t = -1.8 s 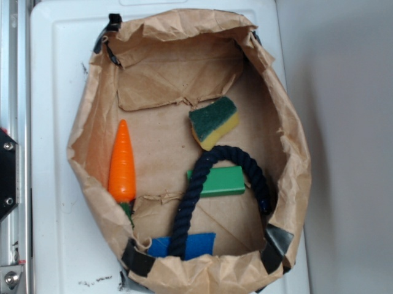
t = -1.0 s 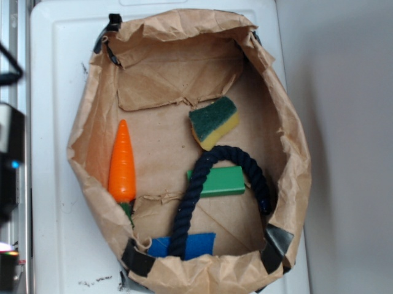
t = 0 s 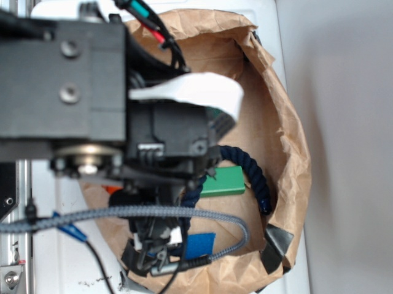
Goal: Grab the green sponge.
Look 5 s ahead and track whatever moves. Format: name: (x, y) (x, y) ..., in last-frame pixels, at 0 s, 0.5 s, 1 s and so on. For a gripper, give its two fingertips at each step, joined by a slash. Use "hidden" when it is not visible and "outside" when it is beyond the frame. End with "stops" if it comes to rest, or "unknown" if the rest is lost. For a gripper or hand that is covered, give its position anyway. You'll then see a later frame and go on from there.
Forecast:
green and yellow sponge: (213, 123) (213, 123) hidden hidden hidden hidden hidden (214, 122) (208, 126) (205, 129) (206, 129)
dark blue rope: (212, 189) (212, 189) (212, 189) (212, 189) (212, 189) (212, 189) (212, 189) (210, 189) (205, 185) (201, 186) (201, 187)
black robot gripper: (165, 119)/(168, 219) (165, 119)/(168, 219) (200, 110)/(204, 199) (217, 108)/(222, 189) (218, 103)/(224, 174) (214, 104)/(221, 172) (207, 104)/(221, 170) (196, 104)/(223, 165) (184, 109)/(210, 166) (177, 107)/(198, 173) (177, 86)/(193, 171)

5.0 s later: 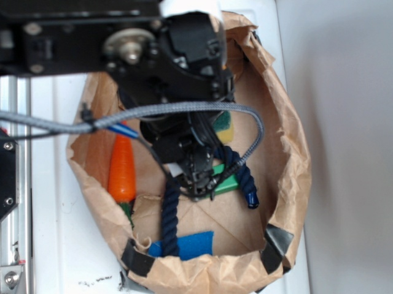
black robot gripper: (177, 86)/(193, 171) (204, 93)/(216, 173) (224, 104)/(234, 180) (231, 104)/(232, 174) (234, 103)/(230, 169) (230, 99)/(226, 166) (217, 94)/(211, 154) (206, 96)/(200, 152) (203, 101)/(197, 156) (206, 106)/(200, 160) (208, 107)/(201, 159)

